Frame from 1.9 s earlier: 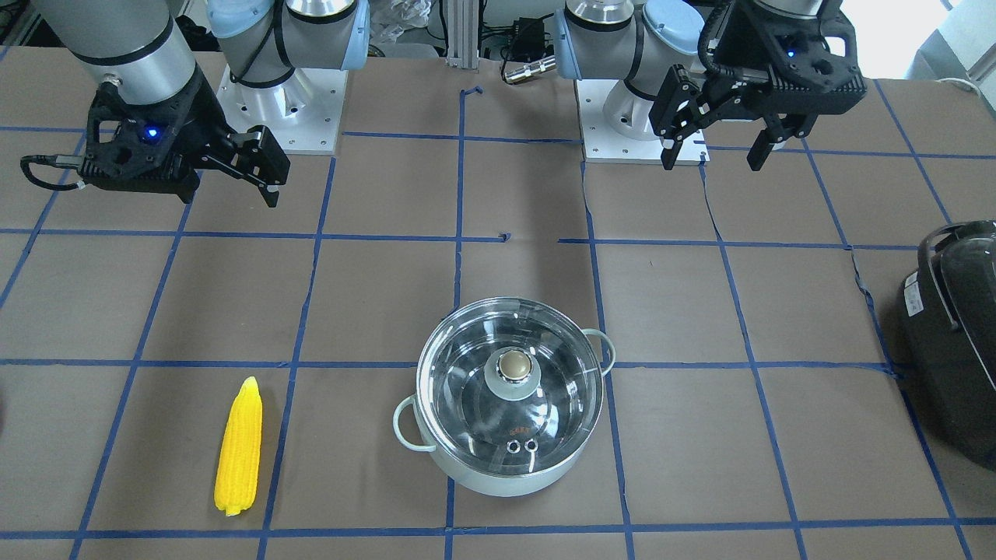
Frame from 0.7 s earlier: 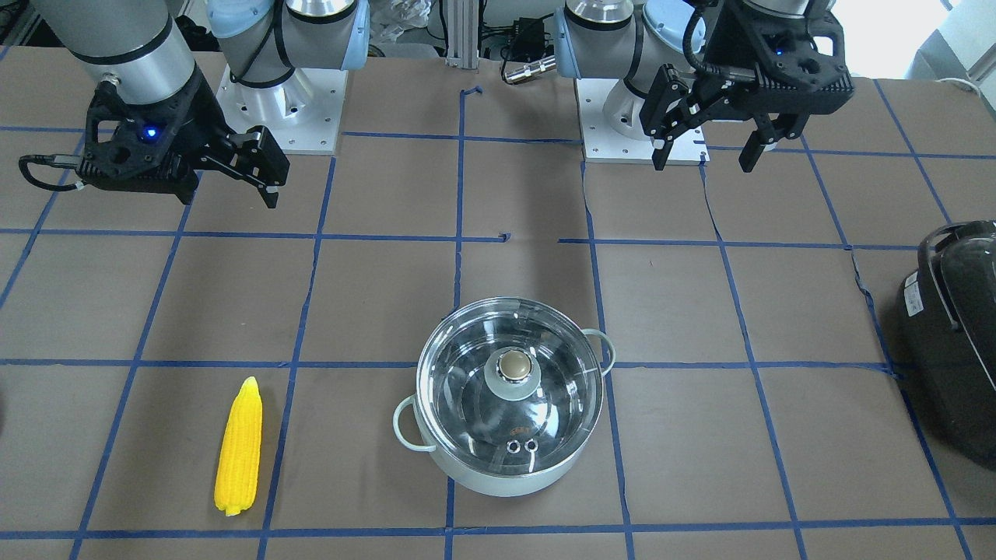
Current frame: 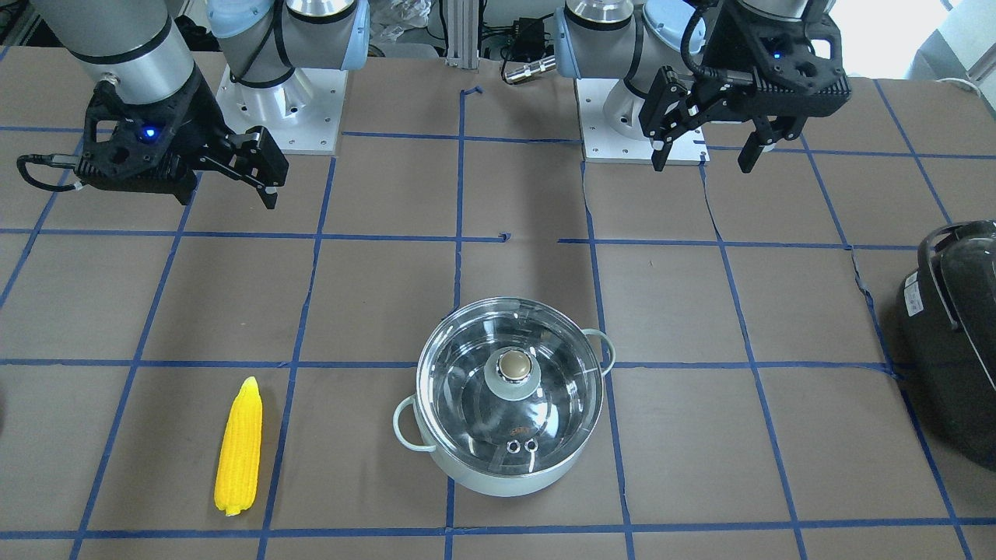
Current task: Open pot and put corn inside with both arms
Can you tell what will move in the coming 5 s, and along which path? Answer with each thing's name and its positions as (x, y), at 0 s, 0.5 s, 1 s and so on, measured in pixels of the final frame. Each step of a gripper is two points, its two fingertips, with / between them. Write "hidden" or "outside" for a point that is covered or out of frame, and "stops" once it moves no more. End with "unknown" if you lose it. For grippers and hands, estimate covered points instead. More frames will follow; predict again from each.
yellow corn cob: (240, 446) (240, 446) (240, 446) (240, 446) (240, 446) (240, 446) (240, 446) (236, 449) (226, 455) (222, 457) (248, 436)
glass pot lid: (512, 383) (512, 383) (512, 383) (512, 383) (512, 383) (512, 383) (512, 383) (514, 382) (518, 380) (540, 377) (649, 372)
robot's left gripper: (738, 170)/(659, 168) (737, 172)/(659, 171) (688, 243)/(607, 242) (584, 352)/(507, 354) (554, 384)/(483, 387) (532, 373)/(463, 376) (533, 375)/(470, 377) (541, 375)/(491, 377) (539, 372)/(502, 373) (551, 356)/(512, 357) (678, 348)/(637, 350)
robot's right gripper: (270, 202)/(192, 198) (267, 200)/(188, 195) (261, 210)/(183, 204) (247, 284)/(172, 279) (252, 373)/(180, 371) (264, 417)/(197, 416) (272, 429)/(211, 428) (272, 435)/(213, 433) (251, 442)/(226, 441) (233, 448)/(210, 447) (251, 427)/(227, 425)

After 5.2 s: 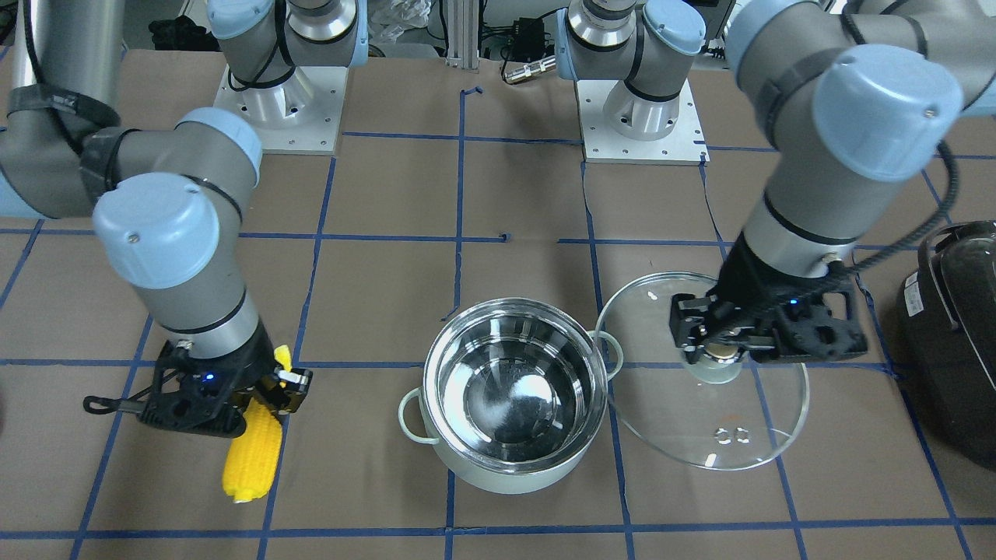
yellow corn cob: (260, 426) (392, 399) (475, 386) (514, 383) (510, 386) (509, 390) (508, 394) stops
glass pot lid: (702, 370) (766, 369) (783, 367) (772, 365) (768, 364) (766, 368) stops
robot's left gripper: (762, 358)/(722, 360) (816, 362)/(783, 363) (806, 368)/(775, 366) (792, 362)/(763, 359) (790, 363)/(761, 359) (788, 363)/(759, 360) (790, 363)/(758, 360) (815, 366)/(767, 362) (797, 343)/(739, 344) (717, 262)/(647, 260) (718, 199)/(641, 195)
robot's right gripper: (308, 403)/(283, 399) (452, 368)/(425, 363) (524, 370)/(500, 367) (518, 371)/(495, 369) (515, 373)/(491, 371) (535, 361)/(469, 357) (480, 317)/(407, 308) (332, 252)/(254, 243) (279, 204)/(200, 200) (251, 188)/(168, 186) (251, 181)/(168, 179)

